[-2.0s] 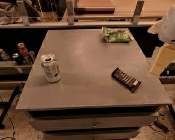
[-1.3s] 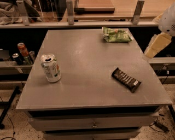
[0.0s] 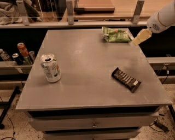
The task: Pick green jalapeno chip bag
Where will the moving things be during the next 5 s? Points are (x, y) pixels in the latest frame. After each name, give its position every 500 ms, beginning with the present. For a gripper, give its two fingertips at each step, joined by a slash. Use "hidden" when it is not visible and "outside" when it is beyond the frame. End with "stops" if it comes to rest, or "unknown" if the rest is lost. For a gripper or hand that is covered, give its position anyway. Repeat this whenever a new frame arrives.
green jalapeno chip bag: (116, 35) (116, 35) (116, 35) (116, 35) (116, 35) (114, 35) (111, 35) (109, 36) stops
robot gripper with yellow fingers: (132, 45)/(132, 41) (126, 45)/(126, 41) (120, 44)/(121, 40) (115, 44)/(116, 40) (113, 45)/(115, 40) (113, 44)/(115, 40) (113, 43)/(114, 40) stops

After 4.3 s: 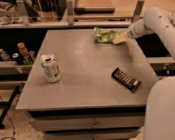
robot gripper with yellow fingers: (113, 43)/(114, 40) (113, 43)/(115, 40) (114, 43)/(115, 40) (114, 42)/(115, 40) (114, 42)/(115, 40) (114, 42)/(115, 40) (114, 42)/(115, 38) (114, 37)/(114, 33) (114, 31)/(113, 28) (112, 33)/(112, 29) (111, 34)/(111, 31)

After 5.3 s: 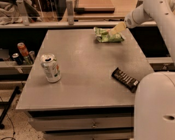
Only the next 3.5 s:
green jalapeno chip bag: (109, 36) (109, 35) (110, 34) (111, 33) (112, 30) (112, 27) (112, 22) (113, 19)
robot gripper with yellow fingers: (110, 35)/(110, 31) (108, 38)/(109, 34) (109, 40)/(111, 34) (111, 38)/(112, 33) (113, 34)/(114, 30) (115, 29)/(116, 26) (116, 24)/(116, 21) (116, 22)/(117, 18)

